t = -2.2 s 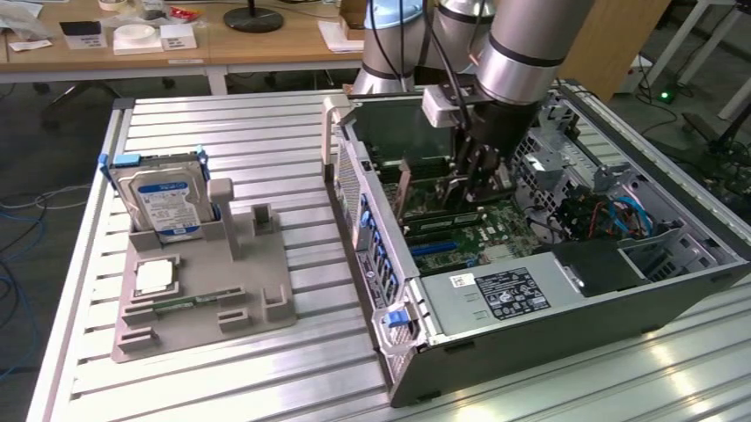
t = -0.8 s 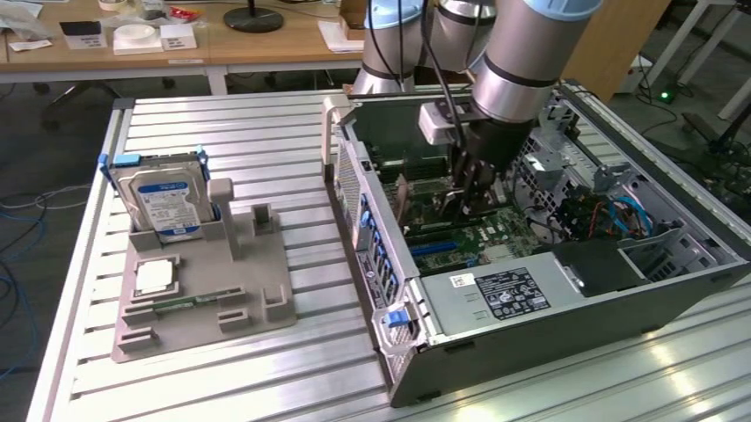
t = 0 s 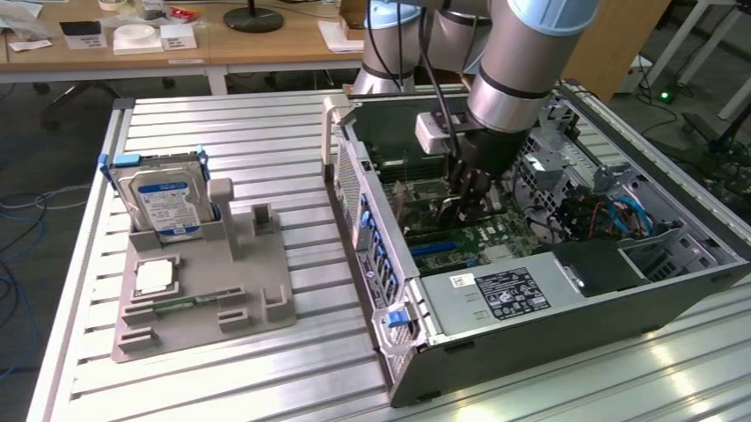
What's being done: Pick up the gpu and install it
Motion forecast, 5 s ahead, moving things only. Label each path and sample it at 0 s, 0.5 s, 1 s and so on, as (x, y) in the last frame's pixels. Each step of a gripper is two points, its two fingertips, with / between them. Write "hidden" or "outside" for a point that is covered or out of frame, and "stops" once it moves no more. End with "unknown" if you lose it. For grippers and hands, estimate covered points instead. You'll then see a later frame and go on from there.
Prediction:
green graphics card: (447, 215) (446, 216) (445, 218) (444, 222) (444, 222) (443, 222) (442, 224) (441, 226) stops
gripper: (452, 215)/(457, 225) (449, 217)/(454, 227) (449, 220)/(454, 230) (449, 223)/(454, 233) (449, 223)/(454, 234) (449, 224)/(454, 234) (448, 225)/(453, 236) (446, 227)/(450, 237) stops

